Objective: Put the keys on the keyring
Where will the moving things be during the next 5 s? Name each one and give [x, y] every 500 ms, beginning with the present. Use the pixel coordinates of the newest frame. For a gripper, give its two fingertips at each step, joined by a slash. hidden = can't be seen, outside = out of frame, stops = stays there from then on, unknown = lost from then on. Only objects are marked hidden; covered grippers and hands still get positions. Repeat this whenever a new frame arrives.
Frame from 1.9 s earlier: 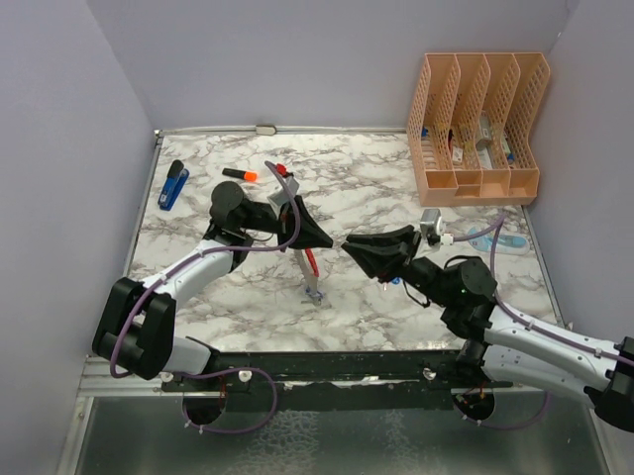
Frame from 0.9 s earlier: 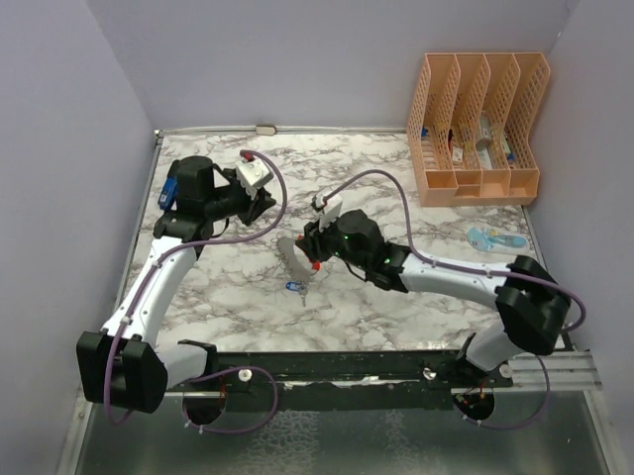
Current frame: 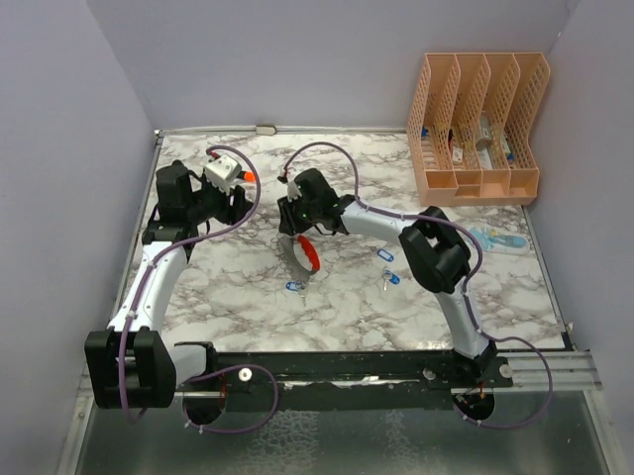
metal keyring holder with red handle: [299, 257] [299, 257] [302, 258] [294, 240] [308, 246] [299, 230] [292, 248] [302, 243] [299, 251] [296, 249] [298, 255]
key with blue tag: [296, 288] [296, 288] [296, 288] [291, 278] [302, 295] [306, 245] [283, 286] [292, 277] [280, 274] [300, 266] hidden
robot's left gripper: [236, 191]/[252, 202] [236, 190]/[251, 200] [237, 189]/[253, 200] [261, 190]/[273, 205] [279, 200]/[289, 220] [288, 205]/[295, 226] [291, 212]/[295, 228] [291, 216]/[294, 235] [295, 228]/[293, 248] [295, 236]/[293, 252] [296, 241]/[295, 249]
robot's right gripper: [280, 231]/[287, 227] [278, 236]/[284, 232] [281, 237]/[282, 236] [295, 214]/[296, 213] [297, 218]/[298, 216] [294, 223]/[295, 222] [294, 223]/[295, 222] [294, 226]/[295, 224] [296, 234]/[297, 232] [295, 236]/[296, 234] [292, 240]/[293, 238]

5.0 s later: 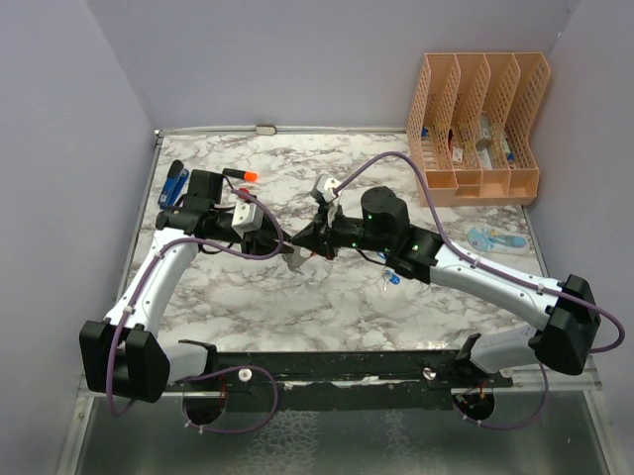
metal keyring holder with red handle: [298, 255] [304, 256] [301, 257] [302, 260] [305, 265] [306, 269] [306, 270] [305, 271] [305, 271] [306, 263] [308, 250]
key with blue tag: hidden [301, 278] [293, 278] [289, 276] [299, 279] [300, 283] [297, 284] [295, 285] [294, 286] [294, 278] [296, 265]
key with blue tag: [390, 280] [390, 280] [390, 280] [390, 280] [390, 280] [390, 280] [388, 278] [385, 276] [384, 275] [374, 258] [349, 238]
robot's left gripper: [296, 241]/[295, 249] [296, 244]/[295, 246] [294, 242]/[293, 244] [293, 250]/[292, 252] [294, 257]/[294, 259] [294, 261]/[293, 262] [293, 261]/[292, 263] [292, 260]/[292, 262] [293, 260]/[292, 262] [293, 252]/[293, 254] [298, 240]/[297, 242]
robot's right gripper: [292, 241]/[293, 239] [291, 242]/[292, 240] [300, 238]/[307, 225] [343, 240]/[357, 232] [381, 259]/[394, 256] [389, 269]/[398, 268] [383, 266]/[391, 265] [380, 265]/[389, 263] [379, 261]/[381, 260] [377, 246]/[379, 245] [357, 228]/[359, 227]

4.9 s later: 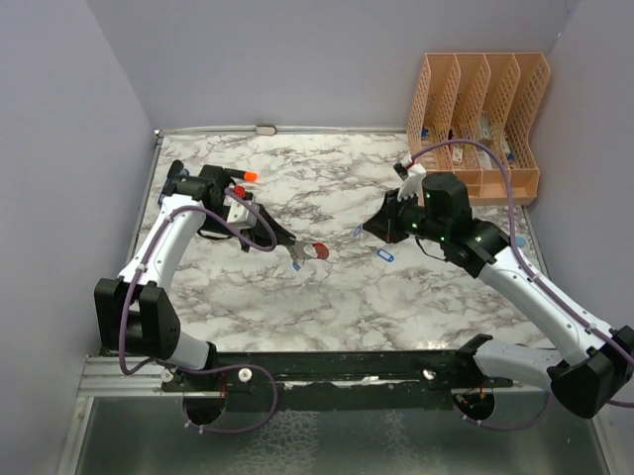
metal keyring holder with red handle: [308, 250] [309, 250] [311, 250] [313, 250] [314, 251] [314, 251] [315, 252] [316, 251] [317, 250] [320, 248] [322, 247]
key with blue tag: [296, 265] [297, 265] [302, 266] [305, 268] [301, 265] [304, 267] [307, 269] [308, 268] [307, 268] [309, 265] [311, 263]
key with blue tag: [358, 232] [325, 256] [304, 255] [304, 252] [305, 253] [303, 254] [304, 256] [303, 253] [303, 252] [305, 250] [307, 249]
robot's right gripper: [364, 226]/[365, 225] [333, 241]/[334, 240] [309, 246]/[310, 246] [307, 236]/[308, 236] [304, 239]/[305, 239] [302, 242]/[303, 242] [301, 243]/[302, 242] [287, 239]/[288, 238] [283, 237]/[287, 236] [289, 232]/[294, 231] [301, 228]/[306, 226]

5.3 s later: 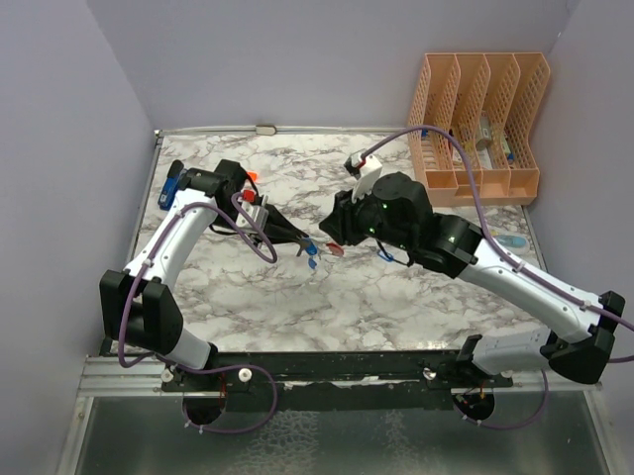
metal keyring holder with red handle: [323, 247] [324, 249] [326, 251] [325, 252] [326, 252] [327, 253] [327, 254] [327, 255] [328, 257] [326, 263] [331, 264]
key with blue tag: [312, 263] [315, 266] [317, 268] [315, 270] [314, 271] [313, 271] [314, 270] [317, 272] [319, 274] [314, 276] [313, 277]
robot's left gripper: [309, 238]/[309, 240] [311, 240]/[311, 242] [312, 241]/[312, 243] [312, 241]/[312, 243] [313, 241]/[312, 243] [313, 242]/[313, 244] [313, 242]/[312, 244] [313, 243]/[312, 245] [314, 247]/[313, 249] [314, 246]/[313, 250] [319, 243]/[314, 259]
robot's right gripper: [320, 224]/[328, 220] [326, 225]/[333, 218] [317, 226]/[322, 218] [315, 238]/[321, 226] [307, 250]/[312, 237] [309, 242]/[313, 232] [310, 242]/[313, 235] [312, 244]/[315, 237] [313, 247]/[317, 237] [314, 246]/[314, 244] [321, 243]/[322, 241]

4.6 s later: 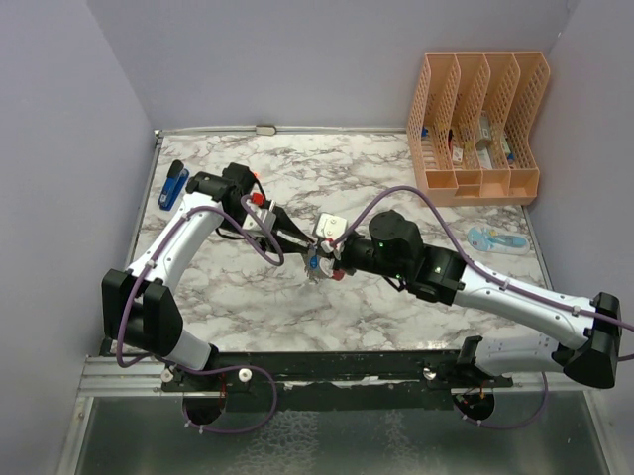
metal keyring holder with red handle: [326, 265] [333, 263] [339, 265] [343, 278] [351, 292] [345, 284] [340, 269] [338, 259] [337, 262] [335, 264] [335, 267]
key with blue tag: [315, 277] [313, 277] [317, 279] [336, 293] [340, 303] [339, 298] [333, 286] [327, 274] [324, 277] [323, 284] [324, 287]
key with blue tag: [312, 261] [316, 256] [321, 254] [322, 263] [330, 275] [334, 270] [328, 262] [323, 255] [321, 257] [319, 261] [316, 263]
robot's left gripper: [315, 245]/[313, 252] [319, 244]/[314, 259] [317, 237]/[311, 254] [311, 214]/[308, 229] [309, 211]/[308, 225] [312, 221]/[311, 236] [313, 225]/[312, 240] [315, 231]/[311, 251] [321, 231]/[315, 253] [323, 247]/[320, 256] [321, 253]/[321, 254]
robot's right gripper: [314, 246]/[315, 244] [323, 244]/[324, 242] [332, 246]/[333, 244] [331, 262]/[331, 260] [340, 277]/[341, 275] [339, 270]/[339, 268] [331, 250]/[332, 248] [333, 246]/[334, 244] [330, 250]/[331, 248] stops

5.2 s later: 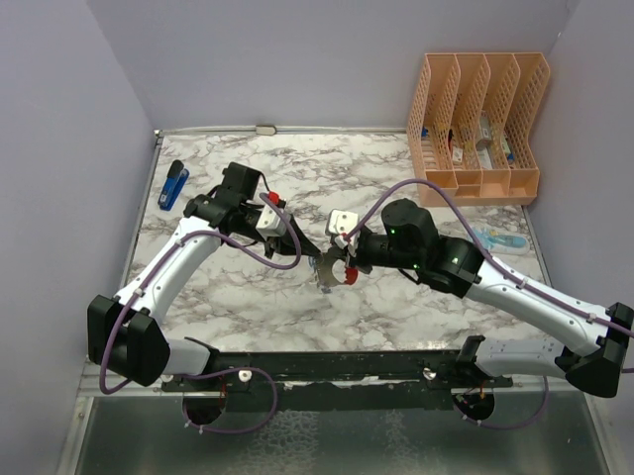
key with blue tag: [325, 289] [318, 289] hidden [312, 302] [309, 297] [314, 292] [316, 292] [314, 296] [316, 307] [318, 289] [321, 271]
robot's left gripper: [321, 253]/[321, 254] [320, 256]/[320, 257] [321, 257]/[321, 257] [322, 259]/[322, 259] [325, 250]/[322, 257] [325, 246]/[323, 254] [325, 249]/[325, 249] [324, 250]/[323, 252] [326, 238]/[322, 253] stops

